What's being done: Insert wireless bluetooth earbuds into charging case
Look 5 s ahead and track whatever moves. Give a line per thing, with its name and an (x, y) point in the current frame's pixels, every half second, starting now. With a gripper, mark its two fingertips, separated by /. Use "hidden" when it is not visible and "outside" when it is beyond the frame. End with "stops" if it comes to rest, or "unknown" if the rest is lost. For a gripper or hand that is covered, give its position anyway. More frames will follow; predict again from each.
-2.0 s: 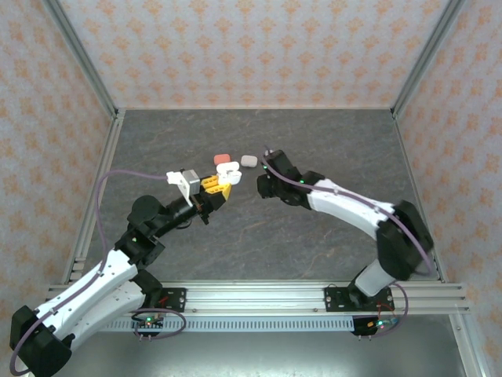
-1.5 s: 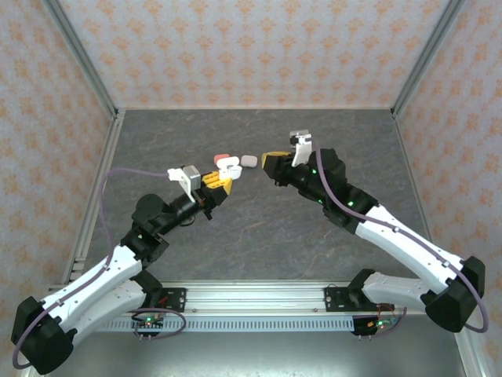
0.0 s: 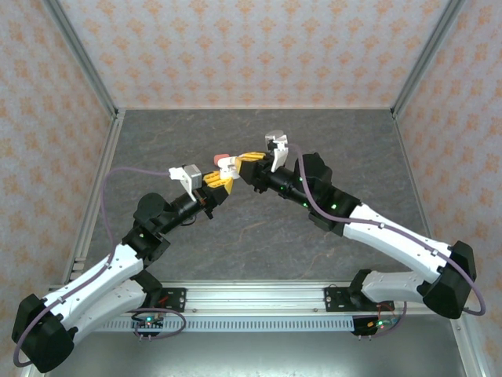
white earbud charging case: (229, 168) (230, 168) (230, 168) (230, 168) (232, 169) (233, 169) (233, 169) (235, 172) (235, 172) (244, 173) (246, 173)
robot's left gripper: (229, 175)/(231, 178) (229, 175)/(231, 178) (229, 175)/(231, 178) (229, 175)/(231, 177) (229, 174)/(231, 177) (231, 177)/(233, 179) (232, 177)/(235, 180) (233, 176)/(235, 179) (234, 176)/(236, 179) (242, 176)/(244, 178) (245, 167)/(248, 168)
robot's right gripper: (234, 163)/(239, 159) (232, 165)/(237, 161) (232, 168)/(237, 163) (229, 169)/(238, 161) (231, 164)/(247, 150) (232, 182)/(243, 162) (229, 185)/(237, 164) (233, 182)/(241, 158) (241, 176)/(257, 153) (276, 167)/(301, 157) (281, 181)/(306, 173)

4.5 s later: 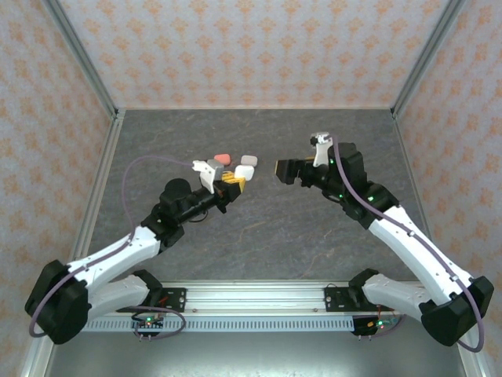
white earbud charging case: (244, 173) (246, 173) (248, 173) (250, 175) (252, 177) stops
robot's left gripper: (242, 176)/(244, 178) (245, 167)/(248, 168) (247, 171)/(250, 171) (250, 179)/(253, 179) (250, 176)/(256, 176) (246, 173)/(257, 173) (223, 153)/(240, 155) (167, 164)/(195, 167) (149, 173)/(181, 175) (150, 174)/(182, 177) (154, 176)/(186, 179)
robot's right gripper: (276, 168)/(301, 157) (281, 181)/(306, 173) (281, 183)/(306, 175) (282, 184)/(307, 176) (283, 183)/(309, 175) (286, 183)/(312, 176) (296, 179)/(325, 172) (321, 159)/(354, 156) (350, 170)/(382, 175) (347, 183)/(376, 187) (332, 179)/(360, 178)

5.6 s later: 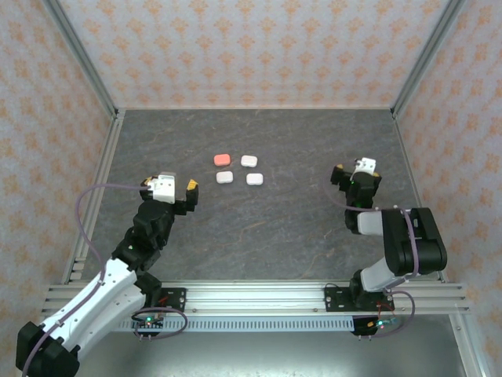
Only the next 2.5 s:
robot's left gripper: (159, 176)/(191, 180) (136, 178)/(168, 175) (140, 184)/(169, 181) (150, 182)/(178, 180) (149, 165)/(177, 162) (150, 170)/(178, 168)

